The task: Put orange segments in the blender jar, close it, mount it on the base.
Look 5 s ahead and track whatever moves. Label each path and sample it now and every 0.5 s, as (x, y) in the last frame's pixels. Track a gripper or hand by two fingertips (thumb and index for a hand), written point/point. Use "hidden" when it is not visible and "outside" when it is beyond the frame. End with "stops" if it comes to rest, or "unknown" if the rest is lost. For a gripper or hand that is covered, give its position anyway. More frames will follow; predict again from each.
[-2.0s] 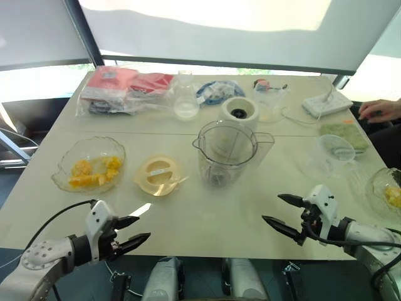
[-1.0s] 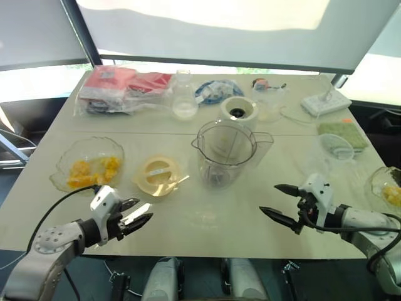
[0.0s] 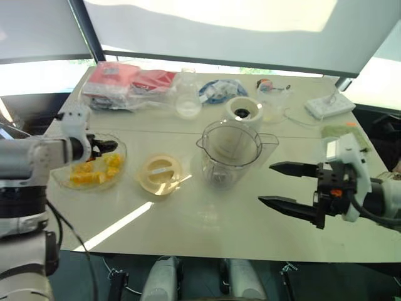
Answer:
orange segment: (113, 163) (113, 163) (117, 157) (105, 151) (112, 122) (146, 76) (247, 117) (240, 136) (236, 141) (232, 155) (229, 166)
left gripper: (118, 144)/(114, 149) (121, 157)/(118, 161) (122, 154)/(120, 158) (109, 149)/(107, 152) (116, 121)/(115, 124) (150, 75)/(149, 80) (249, 117)/(249, 121) (246, 121)/(243, 140) (244, 112)/(243, 134) (247, 94)/(248, 118) (240, 73)/(244, 98)
right gripper: (269, 167)/(258, 198) (268, 170)/(257, 200) (270, 167)/(258, 197) (271, 171)/(258, 198) (279, 172)/(264, 196) (295, 170)/(276, 192) (297, 172)/(274, 193) (298, 170)/(274, 189) (300, 164)/(275, 182) (307, 163)/(280, 179) (328, 161)/(296, 173)

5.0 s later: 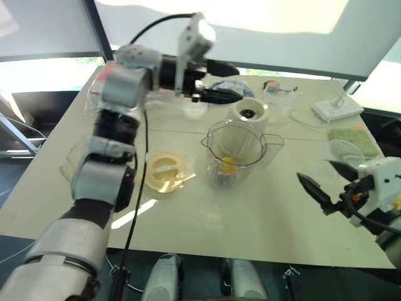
clear plastic measuring cup: (328, 157) (328, 157) (328, 157) (328, 157) (326, 156) (328, 154) (313, 71) (289, 79) (266, 87) (254, 88) (269, 68)
left gripper: (240, 73)/(244, 98) (222, 105)/(227, 129) (204, 137)/(211, 160) (198, 145)/(205, 168) (189, 152)/(195, 176) (183, 149)/(190, 172) (160, 131)/(167, 152) (160, 133)/(168, 154) (161, 134)/(169, 155) (164, 135)/(171, 156) (168, 134)/(175, 155)
right gripper: (328, 161)/(296, 173) (347, 162)/(320, 171) (366, 164)/(343, 170) (366, 164)/(343, 166) (362, 162)/(348, 162) (358, 159)/(351, 159) (352, 58)/(346, 60) (317, 54)/(312, 58) (282, 51)/(277, 55) (265, 46)/(261, 51) (295, 25)/(290, 30)

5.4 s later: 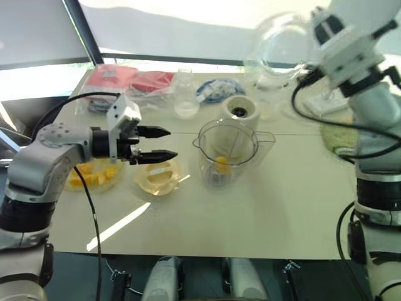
clear plastic measuring cup: (282, 52) (340, 92) (350, 141) (336, 147) (330, 148) (333, 151) (339, 154) stops
beige blender lid: (159, 176) (159, 176) (159, 176) (159, 176) (159, 176) (159, 176) (159, 176) (159, 176) (159, 176) (178, 168) (207, 154)
left gripper: (171, 133)/(178, 154) (175, 124)/(185, 144) (175, 123)/(187, 141) (174, 134)/(186, 152) (172, 133)/(184, 151) (166, 132)/(177, 148) (157, 144)/(164, 162) (161, 152)/(163, 168) (163, 165)/(162, 178) (180, 161)/(179, 169) (209, 146)/(208, 156)
right gripper: (320, 8)/(313, 13) (372, 92)/(365, 93) (370, 154)/(364, 153) (357, 158)/(347, 157) (357, 158)/(336, 159) (363, 162)/(335, 162) (358, 178)/(329, 178) (335, 190)/(310, 195) (307, 183)/(284, 189) (299, 175)/(275, 180) (294, 169)/(270, 173)
human hand: outside outside outside (392, 163)/(384, 160) (392, 164)/(385, 162) (396, 168)/(390, 164) (398, 169)/(392, 165) (395, 168)/(388, 165) (394, 169)/(387, 166) outside outside

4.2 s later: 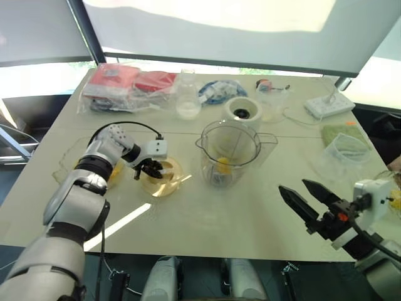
orange segment: (222, 165) (223, 165) (224, 165) (226, 166) (226, 166) hidden (219, 172) (217, 173) (219, 175) stops
beige blender lid: (161, 176) (190, 162) (218, 148) (239, 138) (230, 142) (228, 144) (226, 148) (221, 150) (225, 152) (227, 152) (228, 151)
clear blender jar: (226, 154) (228, 154) (229, 154) (230, 154) (229, 154) (228, 156) (225, 161) (222, 163) (225, 166) (227, 166) (228, 164)
left gripper: (163, 170)/(162, 177) (192, 155)/(191, 164) (221, 140)/(219, 150) (243, 129)/(240, 140) (234, 133)/(230, 144) (232, 137)/(227, 147) (230, 140)/(226, 151) (225, 143)/(222, 152) (228, 147)/(226, 153) (228, 146)/(228, 155) (228, 116)/(234, 140)
right gripper: (302, 179)/(278, 185) (297, 173)/(273, 177) (292, 166)/(268, 170) (288, 161)/(263, 163) (286, 158)/(261, 161) (267, 152)/(250, 157) (255, 155)/(248, 160) (251, 157)/(244, 161) (253, 159)/(246, 163) (255, 159)/(248, 163) (256, 157)/(249, 162)

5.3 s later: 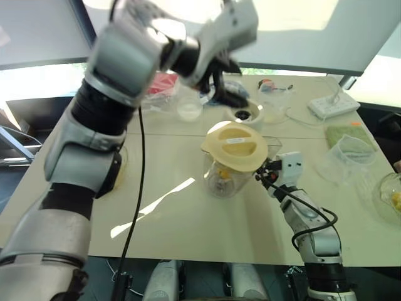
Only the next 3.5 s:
orange segment: (224, 172) (239, 145) (271, 84) (260, 83) (250, 87) (248, 92) (247, 97) (244, 98)
beige blender lid: (236, 147) (263, 108) (302, 23) (282, 22) (266, 29) (267, 38) (264, 47) (259, 51)
clear blender jar: (234, 162) (257, 127) (289, 61) (270, 62) (258, 67) (258, 72) (257, 78) (253, 80)
left gripper: (241, 73)/(249, 105) (183, 118)/(194, 141) (168, 128)/(184, 148) (168, 136)/(186, 155) (172, 140)/(190, 158) (175, 141)/(192, 160) stops
right gripper: (262, 156)/(255, 161) (295, 134)/(287, 139) (324, 63)/(317, 67) (304, 61)/(297, 65) (291, 65)/(285, 69) (286, 73)/(281, 77) (284, 80)/(279, 84) (283, 83)/(278, 87)

